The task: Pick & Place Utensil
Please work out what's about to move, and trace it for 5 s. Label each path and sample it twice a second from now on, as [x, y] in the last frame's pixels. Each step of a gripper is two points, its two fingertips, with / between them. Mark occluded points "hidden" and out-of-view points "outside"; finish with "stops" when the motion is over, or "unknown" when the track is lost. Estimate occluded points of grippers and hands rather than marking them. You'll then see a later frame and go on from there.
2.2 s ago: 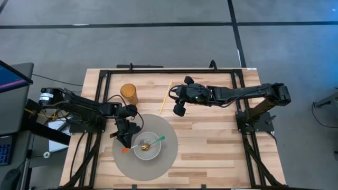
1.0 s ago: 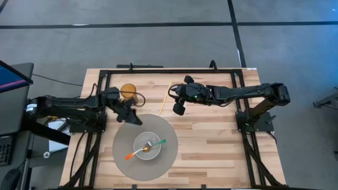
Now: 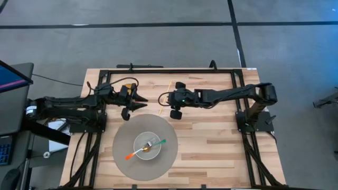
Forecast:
amber cup: [129, 94] [129, 94] [129, 94] [129, 94] [129, 94] [132, 96] [134, 113] [134, 124] stops
robot's left gripper: [148, 101]/[147, 105] [137, 91]/[137, 95] [129, 94]/[130, 97] [130, 95]/[131, 98] [132, 97]/[133, 100] [132, 99]/[133, 99] [134, 119]/[134, 120] [132, 127]/[132, 129] [136, 126]/[136, 129] [139, 122]/[139, 126] [141, 119]/[141, 123]
robot's right gripper: [166, 102]/[167, 98] [165, 98]/[166, 93] [166, 98]/[167, 94] [166, 98]/[167, 94] [166, 98]/[167, 94] [166, 98]/[167, 94] [166, 98]/[167, 94] [166, 100]/[167, 95] [164, 108]/[164, 103] [165, 116]/[165, 112] [164, 111]/[164, 107]

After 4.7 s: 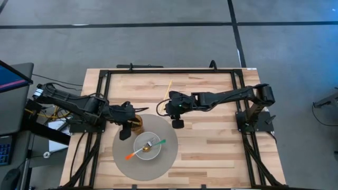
wooden chopstick: [166, 98] [166, 98] [168, 97] [174, 104] [178, 107] [176, 106] [153, 111] [135, 110] [136, 117] [135, 120] [136, 120]
robot's left gripper: [140, 122]/[140, 125] [141, 119]/[141, 122] [141, 119]/[141, 122] [141, 119]/[141, 122] [141, 119]/[141, 123] [143, 114]/[143, 118] [122, 96]/[123, 100] stops
robot's right gripper: [165, 115]/[164, 111] [162, 113]/[161, 109] [158, 114]/[157, 111] [158, 113]/[158, 113] [157, 110]/[157, 110] [155, 95]/[155, 95] [144, 105]/[144, 105] [133, 101]/[133, 101] [131, 106]/[131, 106] [125, 111]/[125, 111] [126, 112]/[126, 112]

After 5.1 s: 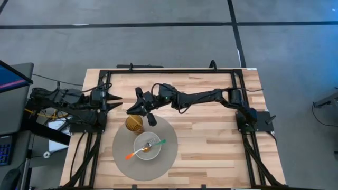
wooden chopstick: [136, 120] [135, 125] [136, 127] stops
robot's left gripper: [123, 99]/[123, 103] [123, 99]/[123, 103] [123, 99]/[123, 103] [122, 98]/[123, 102] [118, 97]/[118, 101] [120, 101]/[120, 105] [124, 104]/[124, 108] [127, 106]/[127, 110] [129, 107]/[129, 111] [129, 109]/[130, 113] [131, 111]/[131, 114]
robot's right gripper: [127, 112]/[126, 111] [127, 118]/[126, 117] [131, 118]/[129, 112] [176, 103]/[175, 98] [198, 106]/[198, 101] [209, 107]/[208, 102] [210, 110]/[210, 106] stops

